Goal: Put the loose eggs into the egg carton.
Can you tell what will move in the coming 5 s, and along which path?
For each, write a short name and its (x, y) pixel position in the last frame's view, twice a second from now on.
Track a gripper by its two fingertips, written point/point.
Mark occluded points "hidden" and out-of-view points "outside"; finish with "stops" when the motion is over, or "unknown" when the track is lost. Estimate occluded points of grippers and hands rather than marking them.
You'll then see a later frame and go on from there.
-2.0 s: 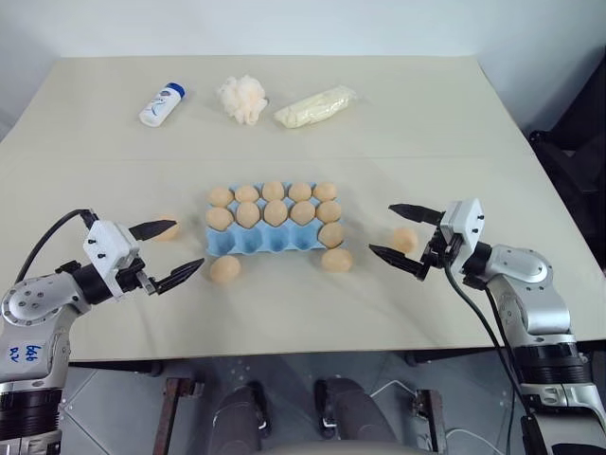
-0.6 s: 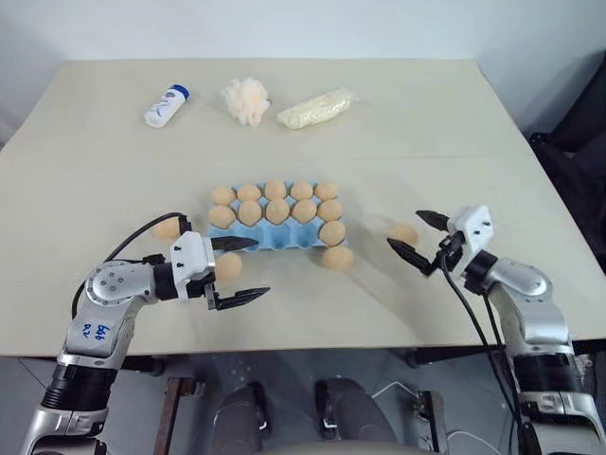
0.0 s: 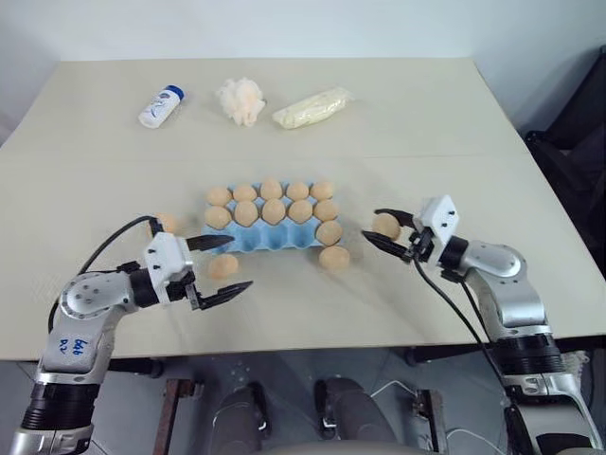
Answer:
brown egg: (385, 227) (342, 224) (322, 231) (306, 234) (304, 233) (306, 233) hidden hidden (306, 234) (300, 234) (305, 235)
brown egg: (334, 258) (335, 258) (339, 260) (338, 259) (336, 262) (333, 271) (288, 231) (273, 233) (277, 237) (272, 238) (277, 238)
left gripper: (235, 238)/(253, 282) (231, 236)/(250, 278) (246, 237)/(263, 280) (261, 240)/(275, 283) (251, 238)/(267, 280) (221, 240)/(243, 281) (188, 245)/(215, 281) (179, 243)/(210, 277) (200, 232)/(228, 269) (163, 259)/(194, 292) (183, 267)/(218, 293)
right gripper: (374, 210)/(361, 230) (364, 210)/(348, 238) (386, 221)/(366, 256) (404, 239)/(382, 277) (368, 247)/(352, 282) (323, 257)/(313, 279) (269, 219)/(259, 241) (253, 202)/(237, 243) (340, 238)/(336, 288) (360, 239)/(355, 287) (352, 238)/(348, 288)

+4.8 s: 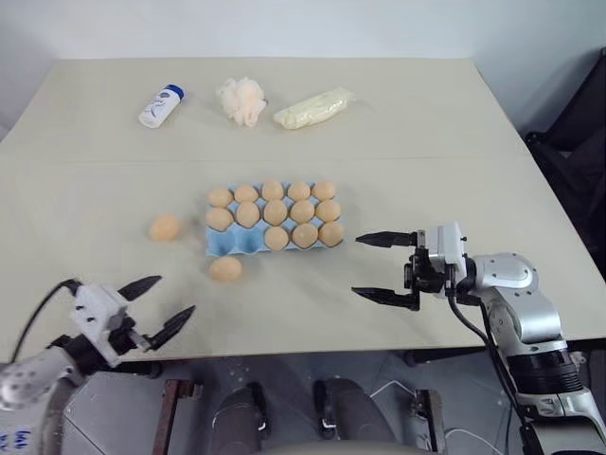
brown egg: (225, 269) (228, 268) (243, 248) (257, 232) stops
brown egg: (165, 227) (169, 226) (175, 225) (179, 224) (177, 225) (175, 225) (175, 226) (181, 230) (186, 234) (197, 239) (189, 235)
left gripper: (162, 276)/(196, 305) (214, 254)/(250, 275) (229, 239)/(259, 256) (245, 225)/(270, 242) (223, 226)/(253, 252) (142, 254)/(183, 277) (106, 270)/(149, 283) (136, 243)/(171, 256) (166, 215)/(193, 230) (207, 211)/(229, 230) (187, 204)/(219, 224)
right gripper: (355, 239)/(351, 288) (347, 237)/(343, 288) (345, 241)/(340, 291) (344, 244)/(337, 294) (346, 244)/(336, 293) (341, 237)/(333, 288) (337, 233)/(329, 284) (336, 234)/(326, 283) (334, 234)/(323, 283) stops

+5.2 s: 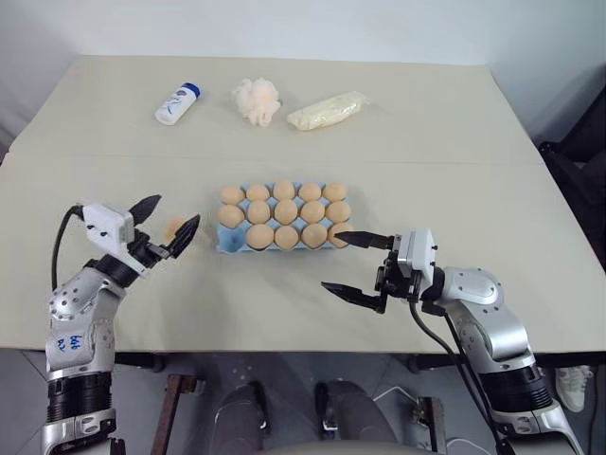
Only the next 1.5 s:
brown egg: (180, 230) (176, 228) (202, 230) (233, 229)
left gripper: (161, 195)/(200, 214) (174, 210)/(206, 224) (208, 210)/(229, 224) (242, 208)/(259, 225)

